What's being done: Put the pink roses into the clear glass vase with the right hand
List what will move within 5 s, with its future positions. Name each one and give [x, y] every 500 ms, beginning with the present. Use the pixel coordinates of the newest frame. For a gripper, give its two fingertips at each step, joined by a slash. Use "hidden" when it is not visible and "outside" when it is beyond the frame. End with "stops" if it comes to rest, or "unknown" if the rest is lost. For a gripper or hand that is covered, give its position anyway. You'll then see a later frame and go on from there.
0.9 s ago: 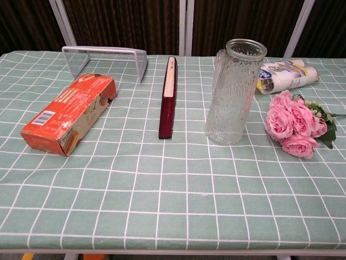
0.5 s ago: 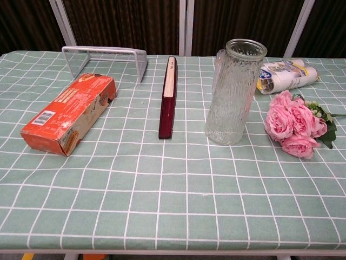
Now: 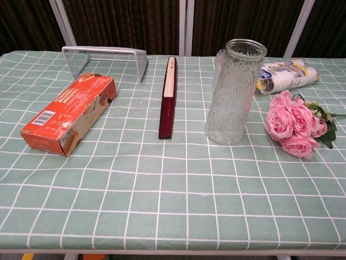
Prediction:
pink rose bouquet: [302, 123] [302, 123] [302, 123] [300, 124] [303, 113] [318, 65] [335, 27] [292, 12] [259, 16] [261, 18] [252, 26]
right gripper: outside outside [294, 83]/[323, 129] [282, 94]/[309, 142] [287, 97]/[310, 139] outside outside outside outside outside [251, 1]/[258, 4]

